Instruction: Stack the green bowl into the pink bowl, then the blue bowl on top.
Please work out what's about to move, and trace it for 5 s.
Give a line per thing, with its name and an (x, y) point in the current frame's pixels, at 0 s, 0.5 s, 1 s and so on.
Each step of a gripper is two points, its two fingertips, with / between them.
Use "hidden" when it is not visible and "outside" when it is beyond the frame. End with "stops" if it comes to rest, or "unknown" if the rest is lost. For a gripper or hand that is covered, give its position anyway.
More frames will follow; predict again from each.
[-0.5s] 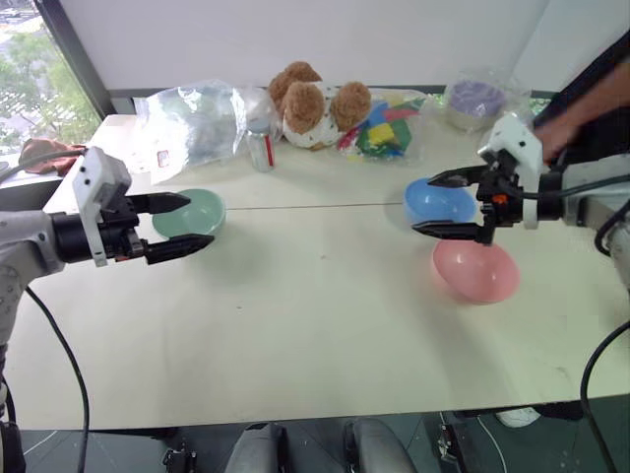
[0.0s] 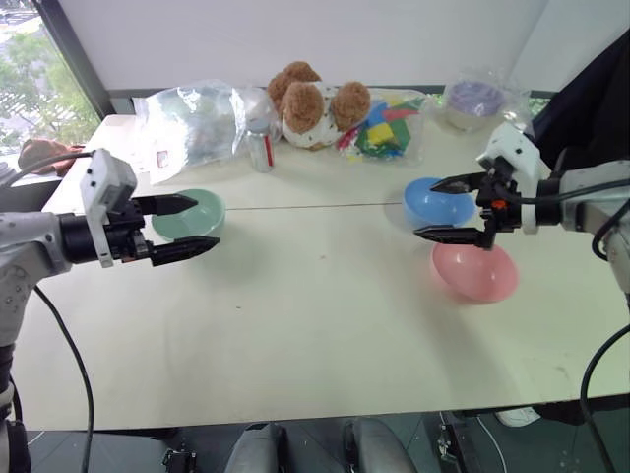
pink bowl: (474, 271) (471, 267) (468, 263) (436, 258) (340, 260) (315, 262) stops
green bowl: (188, 218) (188, 218) (188, 218) (188, 218) (188, 218) (186, 217) (183, 216) (190, 217) (235, 232) (280, 246) (316, 258)
left gripper: (198, 202)/(220, 239) (207, 202)/(228, 239) (217, 202)/(236, 239) (219, 204)/(239, 241) (209, 207)/(231, 245) (204, 214)/(223, 243) (202, 225)/(212, 241) (207, 237)/(211, 242) (251, 230)/(248, 250) (295, 222)/(285, 257) (308, 192)/(299, 241)
right gripper: (429, 188)/(413, 232) (436, 224)/(423, 254) (442, 260)/(433, 276) (417, 282)/(413, 289) (334, 285)/(335, 298) (328, 258)/(329, 288) (351, 217)/(343, 255) (374, 184)/(358, 227) (398, 200)/(381, 242) (421, 215)/(403, 258) (443, 211)/(418, 249)

